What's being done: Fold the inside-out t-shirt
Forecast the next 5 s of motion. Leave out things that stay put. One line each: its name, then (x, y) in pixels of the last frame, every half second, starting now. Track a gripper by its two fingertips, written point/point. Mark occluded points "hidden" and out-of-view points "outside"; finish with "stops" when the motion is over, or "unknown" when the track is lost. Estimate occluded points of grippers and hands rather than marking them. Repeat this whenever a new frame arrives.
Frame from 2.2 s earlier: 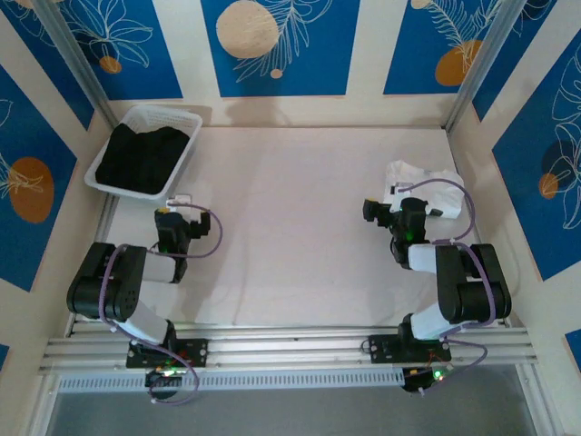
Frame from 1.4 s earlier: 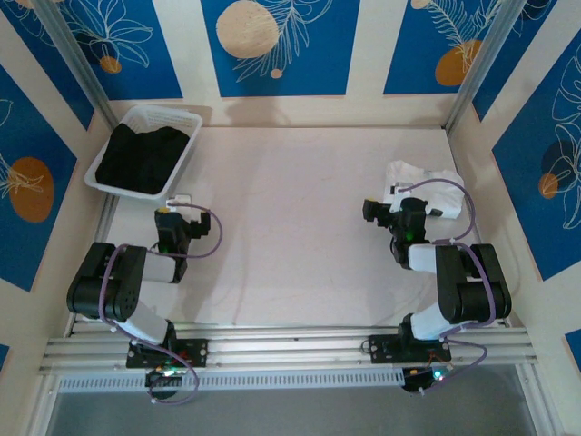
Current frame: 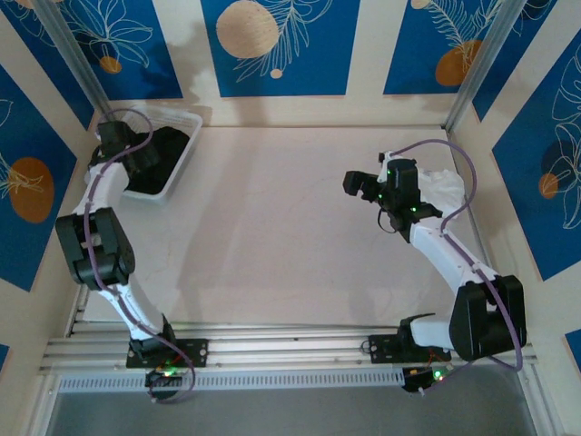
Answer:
black t-shirt: (143, 160) (143, 160) (143, 160) (152, 136) (214, 162) (258, 196) (263, 203) (263, 203) (263, 202) (268, 172) (273, 178)
robot's left gripper: (120, 170)/(148, 155) (132, 173)/(159, 159) (156, 170)/(158, 169) (113, 92)/(115, 91) (227, 105)/(230, 105) (247, 165)/(277, 165) (236, 177)/(266, 176) (196, 198)/(224, 190) (217, 204)/(221, 203) (198, 142)/(198, 142) (149, 115)/(149, 115)
robot's right gripper: (350, 176)/(380, 181) (345, 176)/(374, 180) (344, 181)/(373, 185) (357, 161)/(388, 162) (365, 162)/(397, 164) (360, 184)/(385, 191) (377, 192)/(400, 200) (320, 196)/(342, 197) (287, 205)/(291, 205) (335, 144)/(336, 143) (409, 121)/(410, 121)

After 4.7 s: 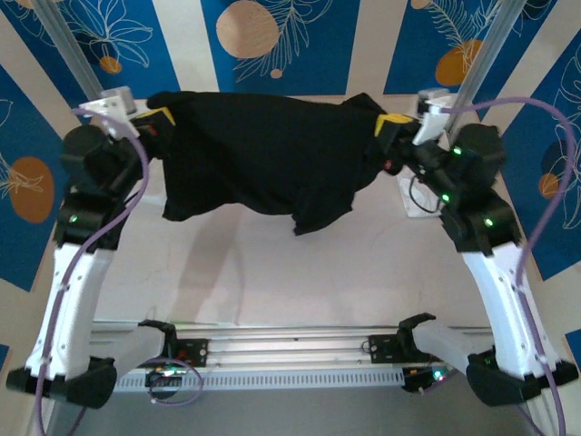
black t-shirt: (271, 153) (274, 195) (281, 218) (282, 212) (282, 212) (282, 212) (283, 212) (283, 212) (289, 212) (310, 213) (310, 216)
robot's left gripper: (166, 110)/(166, 110) (160, 117)/(160, 117) (196, 148)/(221, 144) (183, 220)/(205, 215) (199, 230)/(203, 229) (185, 231)/(200, 227) (187, 238)/(197, 235) (192, 235)/(192, 235) (236, 211)/(236, 211) (332, 241)/(341, 246) (223, 213)/(242, 208)
robot's right gripper: (380, 117)/(381, 117) (403, 117)/(404, 117) (352, 136)/(365, 136) (288, 215)/(307, 207) (289, 215)/(307, 209) (294, 213)/(313, 207) (296, 214)/(315, 208) (296, 214)/(315, 208) (314, 200)/(334, 195) (370, 185)/(391, 189) (335, 247)/(355, 250)

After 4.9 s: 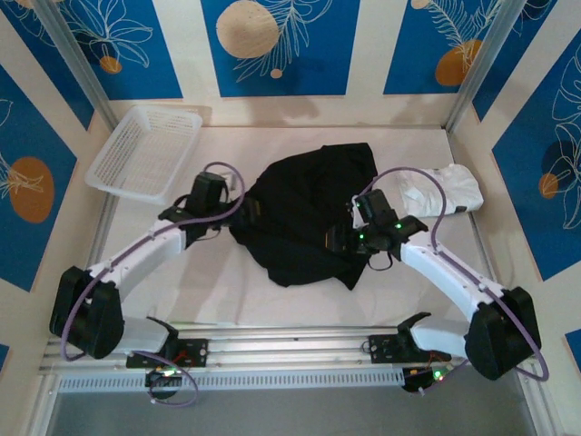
black t-shirt: (310, 216) (310, 216) (310, 216) (309, 212) (296, 148) (267, 203) (280, 179) (292, 155) (297, 191) (275, 78) (269, 167)
robot's left gripper: (237, 211)/(256, 209) (227, 213)/(243, 209) (229, 203)/(245, 200) (233, 190)/(233, 190) (165, 92)/(165, 92) (198, 138)/(198, 138) (190, 85)/(191, 85) (157, 100)/(157, 100) (210, 71)/(211, 71) (167, 8)/(167, 8) (228, 202)/(228, 202)
robot's right gripper: (332, 240)/(352, 242) (341, 254)/(357, 257) (344, 249)/(345, 249) (355, 213)/(356, 213) (422, 104)/(423, 104) (383, 132)/(383, 132) (386, 80)/(387, 80) (441, 113)/(442, 113) (395, 70)/(396, 70) (394, 4)/(395, 4) (371, 146)/(372, 146)

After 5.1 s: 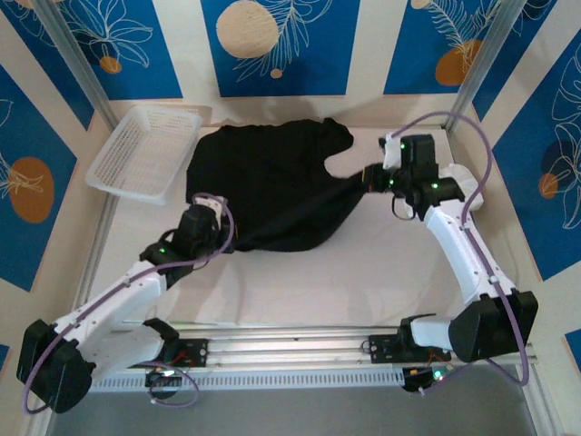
black t-shirt: (268, 185) (270, 188) (272, 191) (272, 192) (272, 192) (272, 192) (273, 193) (285, 205) (287, 215) stops
robot's left gripper: (232, 227)/(232, 227) (227, 231)/(249, 232) (281, 217)/(304, 232) (295, 221)/(303, 228) (301, 208)/(301, 208) (297, 195)/(297, 195) (296, 196)/(296, 196) (313, 201)/(313, 201) (321, 174)/(321, 174) (300, 147)/(300, 147) (239, 141)/(239, 141)
robot's right gripper: (367, 171)/(368, 171) (357, 189)/(358, 189) (356, 188)/(357, 188) (361, 186)/(361, 186) (359, 175)/(383, 176) (294, 249)/(309, 235) (289, 227)/(302, 217) (293, 221)/(305, 213) (284, 210)/(302, 200) (296, 218)/(301, 216) (299, 195)/(299, 194)

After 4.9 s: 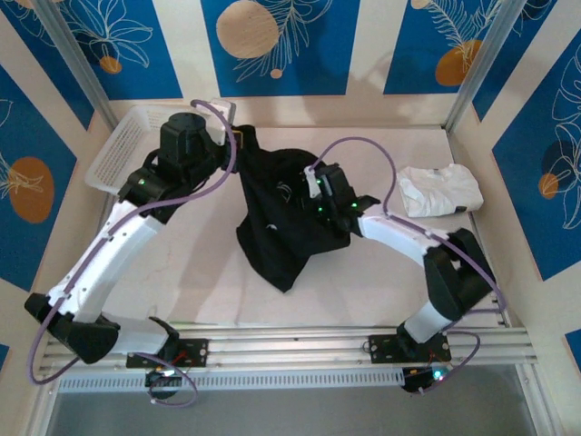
black t-shirt: (285, 213) (288, 216) (296, 227) (298, 229) (294, 199) (293, 197) (292, 209) (294, 212) stops
robot's left gripper: (238, 134)/(238, 134) (237, 167)/(238, 167) (222, 205)/(243, 205) (281, 201)/(297, 205) (276, 169)/(276, 169) (238, 171)/(238, 171) (236, 193)/(236, 193) (241, 190)/(241, 190) (242, 190)/(242, 190) (237, 172)/(237, 172) (221, 114)/(221, 114)
robot's right gripper: (301, 200)/(302, 200) (295, 179)/(295, 179) (309, 185)/(310, 185) (311, 188)/(311, 188) (325, 163)/(325, 163) (337, 195)/(337, 195) (325, 235)/(327, 235) (305, 224)/(320, 218) (296, 209)/(308, 207) (324, 170)/(325, 170) (344, 163)/(345, 162)

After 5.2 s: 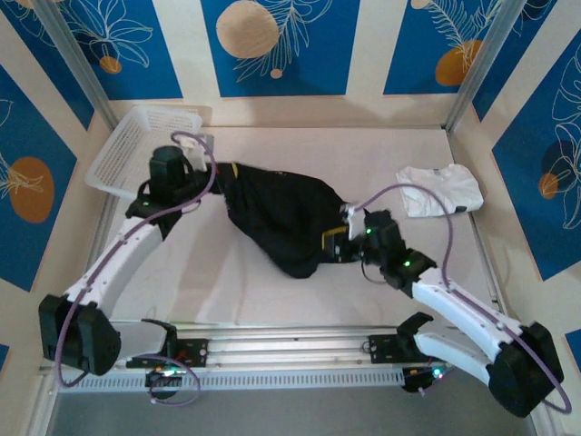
black t-shirt: (290, 216) (290, 226) (290, 229) (289, 230) (289, 231) (292, 228) (295, 227) (300, 225) (304, 222) (304, 230) (303, 232)
robot's left gripper: (235, 166)/(235, 166) (240, 193)/(240, 193) (232, 196)/(232, 196) (208, 217)/(229, 216) (261, 229)/(281, 238) (288, 223)/(288, 223) (291, 212)/(291, 212) (292, 215)/(292, 215) (286, 201)/(287, 201) (287, 202)/(287, 203) (290, 205)/(290, 205)
robot's right gripper: (323, 235)/(329, 232) (302, 235)/(318, 229) (288, 224)/(291, 223) (292, 215)/(292, 215) (298, 215)/(298, 215) (310, 208)/(310, 208) (316, 201)/(327, 196) (298, 229)/(313, 223) (329, 187)/(330, 186) (337, 203)/(344, 201) (324, 220)/(335, 214)

